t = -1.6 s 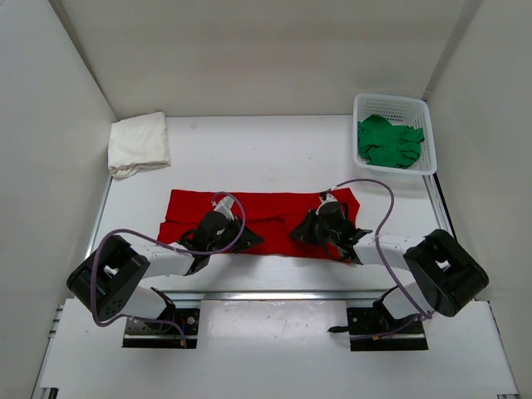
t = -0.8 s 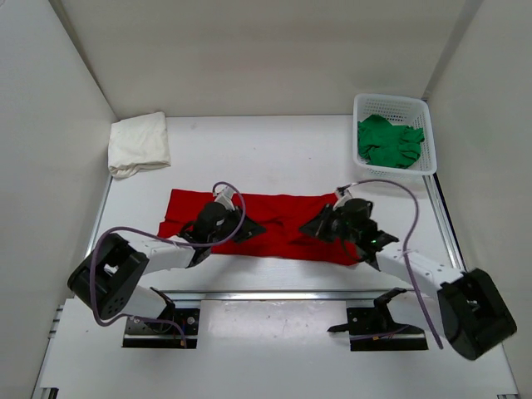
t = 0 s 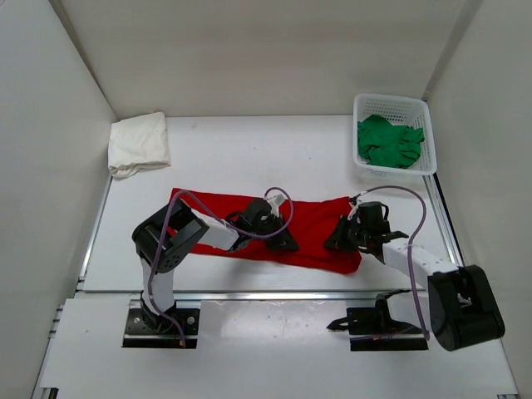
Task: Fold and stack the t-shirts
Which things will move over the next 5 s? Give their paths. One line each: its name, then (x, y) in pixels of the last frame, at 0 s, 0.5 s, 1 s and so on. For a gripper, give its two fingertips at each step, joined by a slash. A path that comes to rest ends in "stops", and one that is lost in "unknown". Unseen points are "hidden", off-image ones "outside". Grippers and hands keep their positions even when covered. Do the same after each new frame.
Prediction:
red t-shirt: (266, 229) (266, 231) (266, 233) (266, 232) (266, 231) (253, 200) (249, 180) (253, 176) (254, 177) (265, 186) (295, 203)
robot's left gripper: (299, 248)/(299, 248) (300, 232)/(301, 232) (257, 199)/(257, 198) (249, 206)/(249, 206) (250, 199)/(251, 198) (249, 208)/(251, 207) (230, 222)/(247, 216) (231, 223)/(236, 221) (229, 222)/(234, 219) (235, 226)/(241, 224) (240, 251)/(253, 252)
robot's right gripper: (323, 244)/(323, 244) (334, 234)/(339, 236) (342, 212)/(346, 215) (351, 210)/(351, 210) (338, 203)/(340, 204) (293, 190)/(293, 190) (281, 134)/(286, 135) (262, 202)/(268, 201) (235, 214)/(241, 215) (275, 223)/(275, 223) (320, 248)/(328, 251)

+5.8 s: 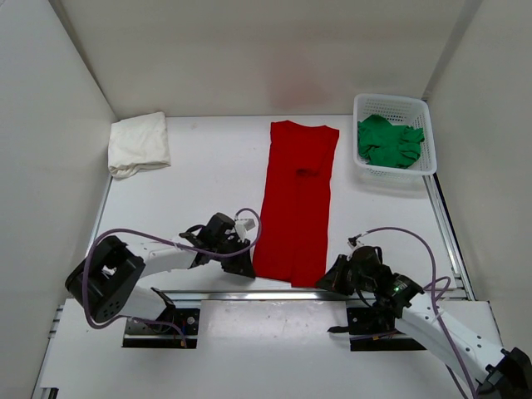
red t-shirt: (295, 203) (297, 196) (299, 179) (299, 174) (299, 174) (294, 181) (283, 195) (283, 193) (284, 189) (284, 189) (280, 199)
robot's left gripper: (253, 276)/(255, 276) (260, 245)/(260, 245) (270, 185)/(270, 185) (269, 176)/(272, 175) (264, 171)/(269, 168) (259, 225)/(262, 224) (258, 239)/(262, 238) (256, 246)/(260, 245) (249, 241)/(254, 240) (241, 239)/(250, 237) (249, 235)/(250, 235)
robot's right gripper: (317, 285)/(317, 285) (322, 258)/(322, 258) (331, 195)/(331, 195) (327, 184)/(330, 186) (316, 199)/(316, 199) (307, 231)/(307, 231) (298, 220)/(298, 220) (285, 210)/(285, 210) (296, 179)/(296, 179) (314, 237)/(323, 238) (313, 239)/(314, 239)

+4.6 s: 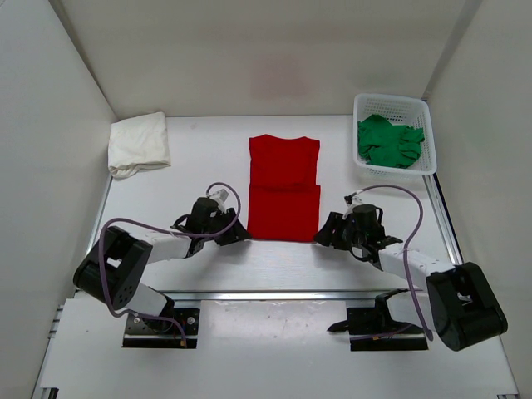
red t-shirt: (284, 189) (279, 201) (274, 213) (274, 196) (274, 190) (274, 183) (271, 194) (271, 195) (271, 195) (271, 195) (277, 194)
robot's left gripper: (242, 238)/(251, 236) (250, 235)/(250, 235) (237, 256)/(237, 256) (243, 177)/(243, 177) (245, 156)/(247, 154) (251, 166)/(256, 163) (248, 218)/(251, 216) (250, 177)/(254, 174) (236, 180)/(243, 173) (217, 195)/(232, 186) (245, 193)/(248, 192)
robot's right gripper: (314, 238)/(323, 240) (312, 240)/(312, 240) (299, 263)/(299, 263) (316, 191)/(316, 191) (309, 159)/(311, 160) (301, 183)/(301, 183) (300, 217)/(300, 217) (297, 182)/(297, 182) (297, 186)/(299, 186) (298, 196)/(306, 197) (308, 209)/(317, 211)

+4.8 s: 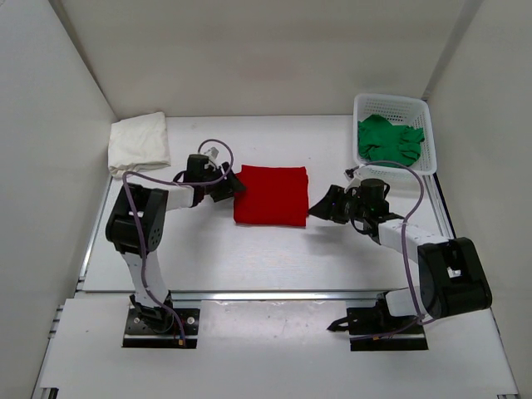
red t-shirt: (271, 195) (271, 178) (200, 111) (145, 137) stops
green t-shirt: (390, 142) (390, 142) (390, 142) (390, 142) (390, 142) (390, 142) (390, 142) (390, 142) (389, 138) (355, 147) (278, 177)
robot's left gripper: (234, 195)/(246, 189) (262, 171)/(262, 171) (163, 107)/(166, 103) (138, 177)/(137, 154) (222, 158)/(241, 147) (259, 191)/(284, 197) (264, 177)/(285, 183) (267, 197)/(285, 200) (269, 199)/(287, 203) (257, 193)/(274, 192) (216, 198)/(222, 193)
robot's right gripper: (309, 211)/(317, 213) (309, 212)/(317, 214) (310, 216)/(318, 218) (303, 221)/(312, 222) (311, 210)/(311, 210) (325, 183)/(325, 183) (370, 139)/(370, 139) (380, 143)/(391, 148) (376, 138)/(376, 138) (378, 60)/(378, 60) (334, 80)/(334, 80)

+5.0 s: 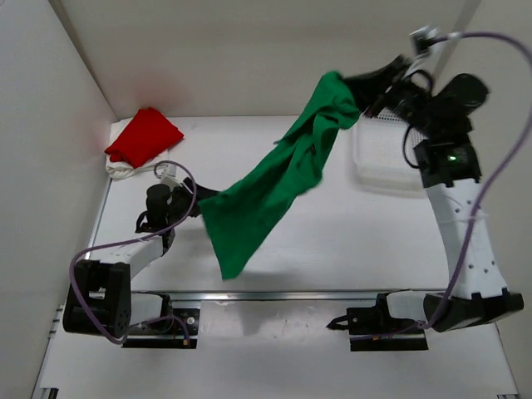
green t-shirt: (278, 176) (272, 241) (272, 243) (269, 215) (265, 187) (242, 153) (240, 215) (243, 215) (264, 198) stops
robot's left gripper: (215, 198)/(221, 193) (220, 203)/(228, 199) (220, 231)/(235, 228) (235, 245)/(237, 244) (234, 193)/(234, 193) (195, 136)/(195, 136) (204, 219)/(222, 213) (219, 209)/(223, 207) (234, 183)/(240, 180) (205, 232)/(213, 227) (212, 232)/(218, 223)
robot's right gripper: (334, 81)/(334, 81) (282, 153)/(292, 153) (303, 261)/(308, 260) (309, 255)/(314, 255) (306, 172)/(306, 172) (321, 142)/(321, 142) (320, 214)/(320, 214) (332, 204)/(332, 204) (337, 204)/(344, 208) (323, 225)/(331, 227) (318, 228)/(326, 230)

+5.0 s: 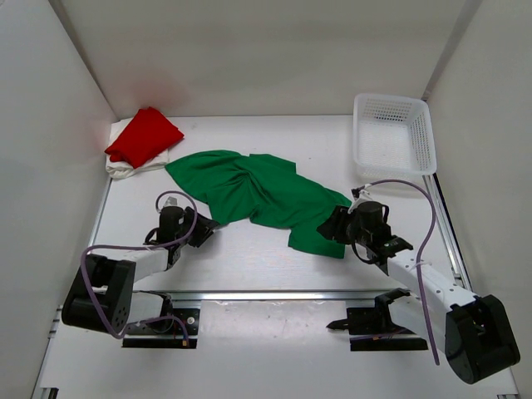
green t-shirt: (263, 197) (263, 197) (263, 197) (263, 197) (265, 196) (272, 161) (269, 181) (275, 127) (268, 106) (272, 170) (268, 189)
robot's left gripper: (212, 232)/(218, 223) (215, 229)/(218, 221) (213, 220)/(213, 220) (221, 205)/(221, 205) (226, 210)/(226, 210) (176, 98)/(176, 98) (175, 94)/(175, 94) (182, 74)/(182, 74) (147, 68)/(147, 68) (178, 208)/(178, 208) (179, 213)/(179, 213)
robot's right gripper: (318, 228)/(326, 230) (319, 227)/(326, 229) (331, 235)/(339, 238) (340, 253)/(348, 256) (339, 250)/(339, 250) (387, 108)/(387, 108) (374, 68)/(374, 68) (370, 56)/(370, 56) (393, 62)/(393, 62) (348, 235)/(348, 235) (332, 260)/(332, 260)

